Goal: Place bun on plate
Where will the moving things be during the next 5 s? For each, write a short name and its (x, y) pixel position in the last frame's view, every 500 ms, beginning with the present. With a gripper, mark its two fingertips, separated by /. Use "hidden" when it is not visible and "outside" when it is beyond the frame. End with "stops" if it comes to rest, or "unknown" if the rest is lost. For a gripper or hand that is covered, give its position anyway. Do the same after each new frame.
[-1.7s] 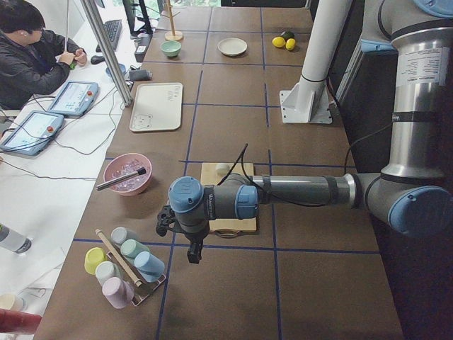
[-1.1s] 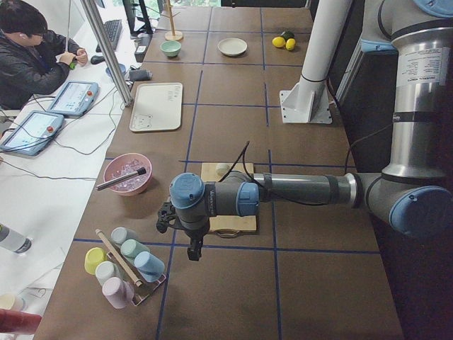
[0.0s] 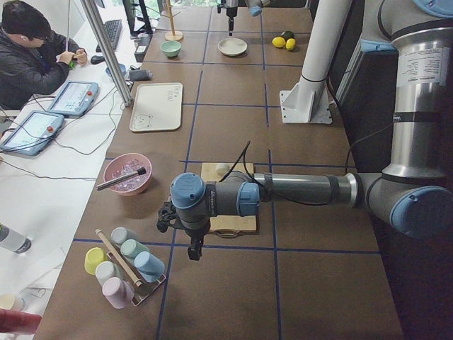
cream round plate: (232, 47) (234, 47) (235, 48) (232, 50) (226, 60) (226, 80) (226, 99) (226, 103) stops
robot's right gripper: (231, 37)/(231, 33) (235, 43)/(234, 39) (236, 44)/(236, 43) (232, 44)/(232, 44) (222, 51)/(222, 51) (221, 77)/(221, 76) (225, 94)/(225, 94) (224, 96)/(224, 92) (214, 81)/(215, 75) (207, 53)/(206, 46) (215, 26)/(212, 19)

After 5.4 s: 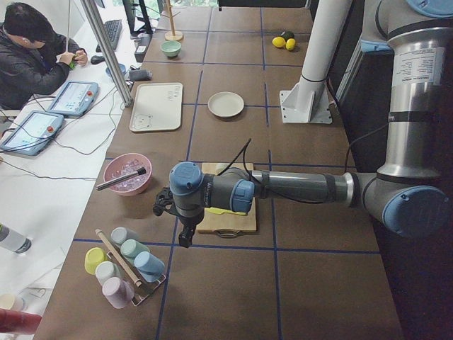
small white bun: (223, 169) (223, 169) (223, 169) (223, 169) (223, 169) (222, 163) (220, 150) (218, 138) (218, 125) (222, 113) (226, 101)
robot's left gripper: (188, 242)/(198, 218) (182, 231)/(195, 209) (193, 200)/(201, 179) (210, 176)/(214, 158) (220, 176)/(224, 161) (221, 178)/(225, 164) (222, 175)/(224, 168) (219, 152)/(220, 148) (222, 117)/(222, 113) (225, 102)/(225, 99) (227, 105)/(226, 100)

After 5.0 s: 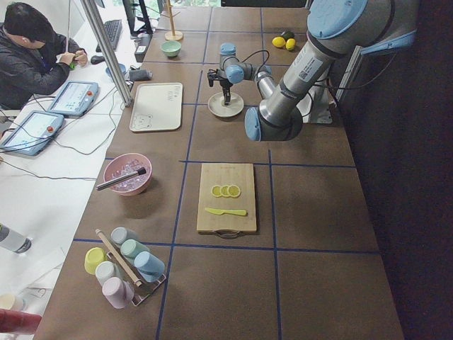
robot's left gripper: (227, 105)/(226, 100) (225, 102)/(224, 92) (219, 114)/(222, 101) (205, 146)/(214, 131) (193, 201)/(203, 180) (202, 243)/(210, 218) (212, 256)/(219, 230) (212, 258)/(218, 232) stops

